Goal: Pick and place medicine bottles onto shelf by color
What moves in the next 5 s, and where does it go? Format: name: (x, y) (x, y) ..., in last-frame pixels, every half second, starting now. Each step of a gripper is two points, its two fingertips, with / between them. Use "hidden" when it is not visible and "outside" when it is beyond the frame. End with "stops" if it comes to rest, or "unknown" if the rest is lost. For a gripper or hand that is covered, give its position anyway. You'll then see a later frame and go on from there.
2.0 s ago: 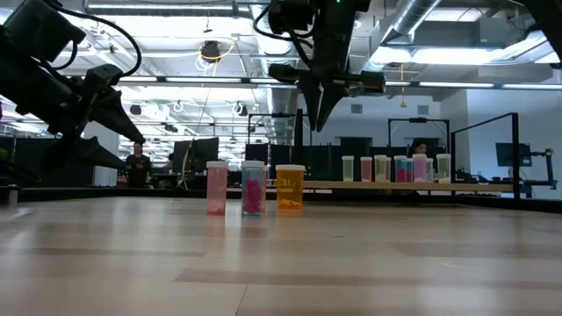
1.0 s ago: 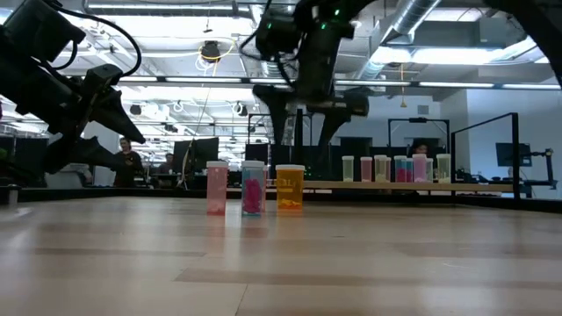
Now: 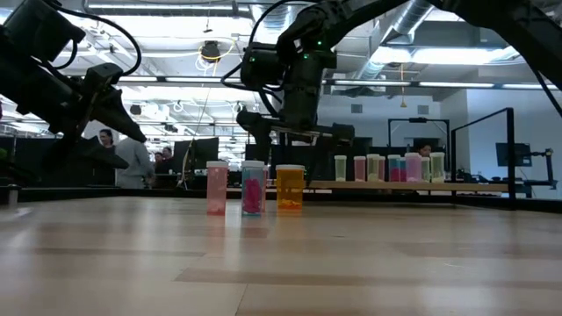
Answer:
orange medicine bottle: (290, 188) (290, 187) (300, 174) (323, 152) (337, 149) (335, 162) (331, 166) stops
robot's right gripper: (261, 177)/(305, 186) (269, 179)/(302, 185) (283, 173)/(312, 176) (311, 134)/(337, 136) (326, 143)/(349, 144) (324, 158)/(345, 159) (319, 161)/(339, 164) (316, 160)/(336, 163) (315, 160)/(337, 164) (313, 158)/(340, 163) (310, 143)/(344, 147)

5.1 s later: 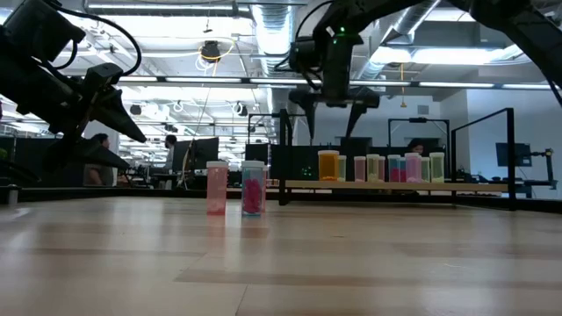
pink medicine bottle: (258, 189) (258, 189) (258, 189) (258, 189) (258, 189) (258, 189) (258, 189) (258, 189) (263, 187) (297, 140) (339, 126)
robot's right gripper: (312, 139)/(347, 142) (319, 112)/(358, 112) (280, 92)/(322, 99) (254, 94)/(301, 109) (249, 126)/(301, 138) (232, 166)/(284, 176) (234, 181)/(282, 189) (240, 182)/(273, 188) (250, 184)/(268, 187) (288, 146)/(306, 147) (337, 123)/(352, 122)

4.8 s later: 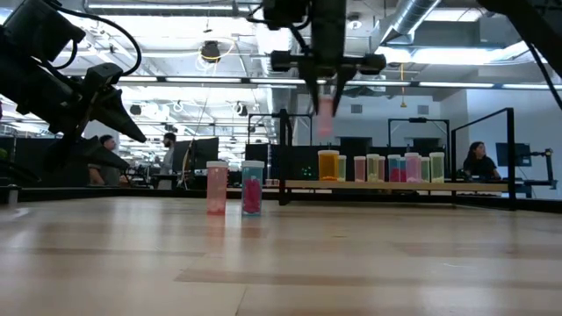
pink medicine bottle: (326, 115) (359, 143) (355, 156) (355, 162) (355, 167) stops
robot's right gripper: (318, 116)/(334, 117) (356, 144)/(370, 142) (349, 155)/(362, 155) (343, 157)/(356, 156) (349, 167)/(363, 166) (345, 167)/(358, 167) (343, 167)/(363, 166) (343, 156)/(366, 154) (346, 125)/(370, 124) (335, 103)/(361, 103) (318, 89)/(350, 90)

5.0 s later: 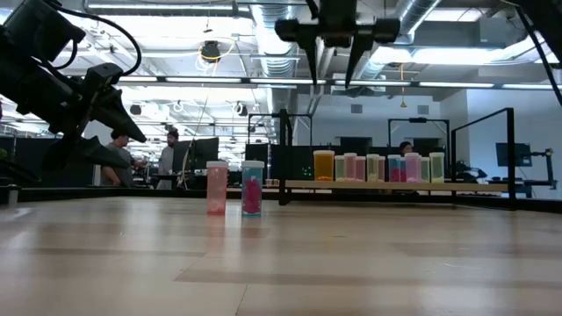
blue bottle with magenta pills: (252, 189) (252, 189) (252, 189) (252, 189) (252, 189) (252, 189) (281, 145) (310, 100) (348, 77) (409, 135) (395, 153)
robot's right gripper: (318, 89)/(350, 90) (279, 112)/(319, 116) (245, 114)/(279, 128) (245, 141)/(274, 149) (240, 181)/(270, 183) (241, 184)/(269, 186) (254, 182)/(271, 183) (296, 122)/(311, 125) (344, 82)/(359, 83) (401, 135)/(417, 134) (387, 164)/(401, 163)

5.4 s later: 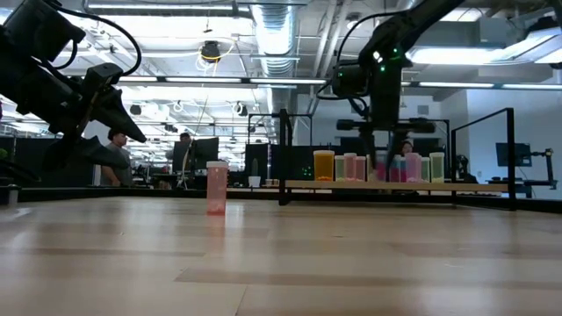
robot's right gripper: (374, 169)/(387, 170) (366, 168)/(380, 170) (361, 167)/(384, 169) (363, 130)/(389, 130) (333, 107)/(360, 113) (292, 93)/(323, 105) (230, 106)/(269, 120) (200, 144)/(238, 154) (201, 154)/(236, 162) (200, 167)/(236, 174) (195, 193)/(234, 200)

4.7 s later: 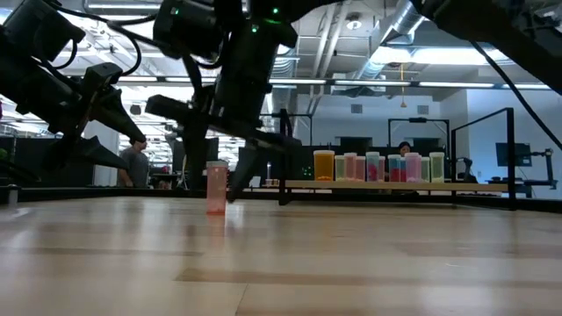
pink medicine bottle: (217, 188) (217, 188) (256, 164) (295, 141) (335, 118) (365, 137) (395, 157) (401, 163) stops
robot's right gripper: (196, 191)/(234, 197) (197, 193)/(236, 200) (211, 195)/(231, 199) (271, 140)/(287, 142) (327, 125)/(339, 125) (399, 153)/(412, 152) (392, 166)/(405, 166) (394, 175)/(406, 175) (390, 178)/(408, 177) (388, 160)/(414, 158) (376, 120)/(399, 121)

